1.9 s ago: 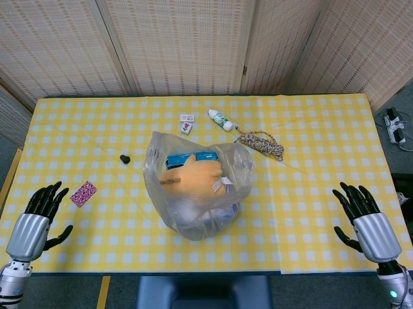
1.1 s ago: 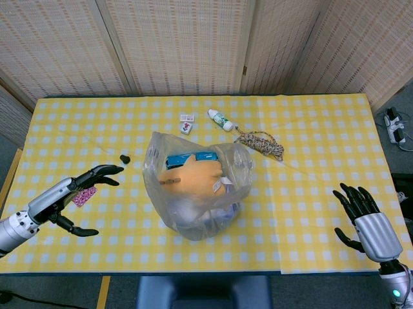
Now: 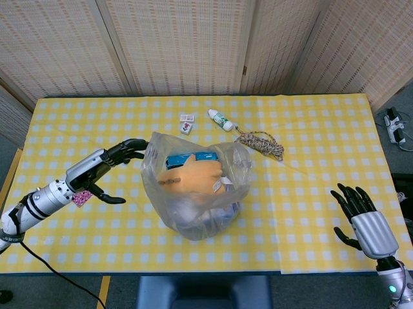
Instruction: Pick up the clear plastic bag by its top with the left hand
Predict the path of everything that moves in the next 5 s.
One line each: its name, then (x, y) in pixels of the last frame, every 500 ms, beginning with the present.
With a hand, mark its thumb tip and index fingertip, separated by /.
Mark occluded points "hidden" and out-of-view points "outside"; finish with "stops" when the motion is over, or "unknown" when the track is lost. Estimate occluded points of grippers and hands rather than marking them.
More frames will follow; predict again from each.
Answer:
left robot hand: (125, 201)/(148, 144) (138, 204)/(159, 145) (149, 211)/(171, 154) (150, 211)/(170, 156) (143, 205)/(159, 152) (131, 199)/(147, 148) (130, 203)/(143, 156) (141, 210)/(148, 162) (151, 212)/(162, 167) (162, 216)/(177, 174) (170, 220)/(187, 181)
right robot hand: (336, 229)/(332, 191) (340, 228)/(337, 191) (343, 229)/(340, 192) (344, 230)/(341, 192) (343, 230)/(341, 193) (342, 230)/(339, 194) (341, 232)/(338, 195) (339, 236)/(335, 199) stops

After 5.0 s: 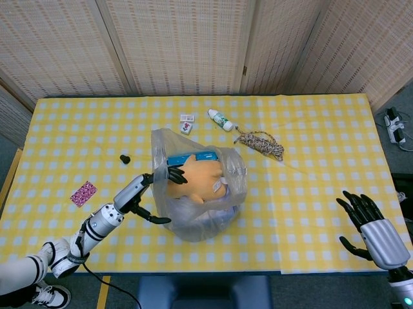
clear plastic bag with plush toy and packages: (197, 186) (197, 188) (196, 189) (196, 190) (197, 192) (199, 192) (201, 193) (201, 192) (200, 191) (200, 193) (201, 195)
left robot hand: (170, 220)/(187, 181) (172, 227)/(196, 173) (179, 230)/(204, 175) (189, 232)/(213, 179) (198, 231)/(222, 180) (206, 230)/(230, 178) (214, 234)/(238, 183) (215, 231)/(238, 183) (215, 232)/(240, 184) (220, 239)/(248, 192) (224, 242)/(255, 195)

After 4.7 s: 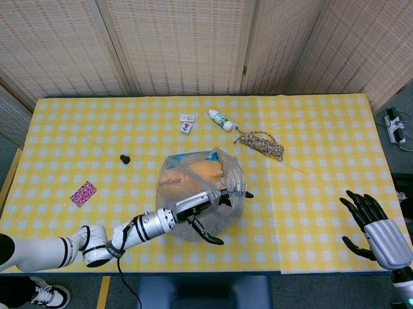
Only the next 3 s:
clear plastic bag with plush toy and packages: (200, 194) (201, 195) (203, 198) (202, 200) (197, 198) (197, 196) (170, 176)
left robot hand: (223, 243)/(252, 196) (225, 242)/(257, 194) (231, 244)/(260, 199) (232, 239)/(251, 209) (225, 209)/(226, 201) (206, 187)/(207, 182) (192, 138)/(193, 132)

